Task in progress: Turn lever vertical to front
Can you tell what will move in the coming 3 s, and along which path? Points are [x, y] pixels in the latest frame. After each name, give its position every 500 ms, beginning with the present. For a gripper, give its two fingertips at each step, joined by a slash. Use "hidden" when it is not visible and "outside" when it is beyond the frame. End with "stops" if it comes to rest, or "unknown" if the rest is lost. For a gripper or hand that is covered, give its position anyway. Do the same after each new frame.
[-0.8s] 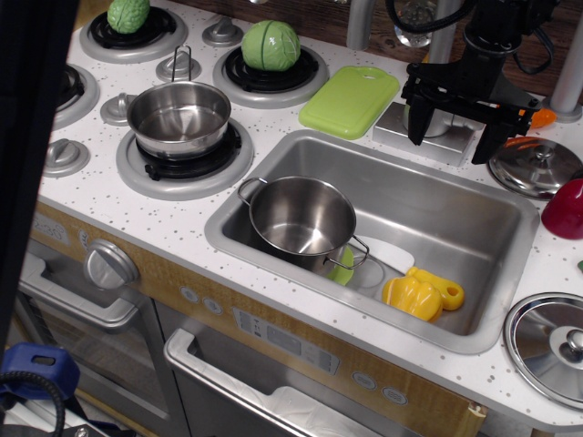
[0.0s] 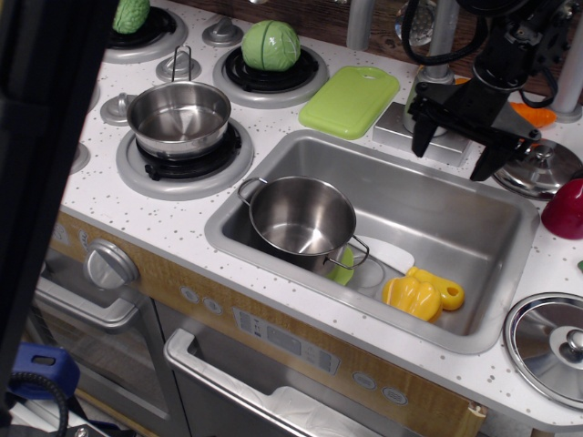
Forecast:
grey faucet lever: hidden hidden [481, 97] [481, 97] [481, 100] [477, 111] [473, 121]
black robot gripper: [418, 156]/[475, 180] [434, 122]/[491, 145] [450, 87]/[507, 109] [461, 94]/[499, 108] [462, 99]/[496, 110] [456, 127]/[490, 133] [450, 152]/[485, 156]

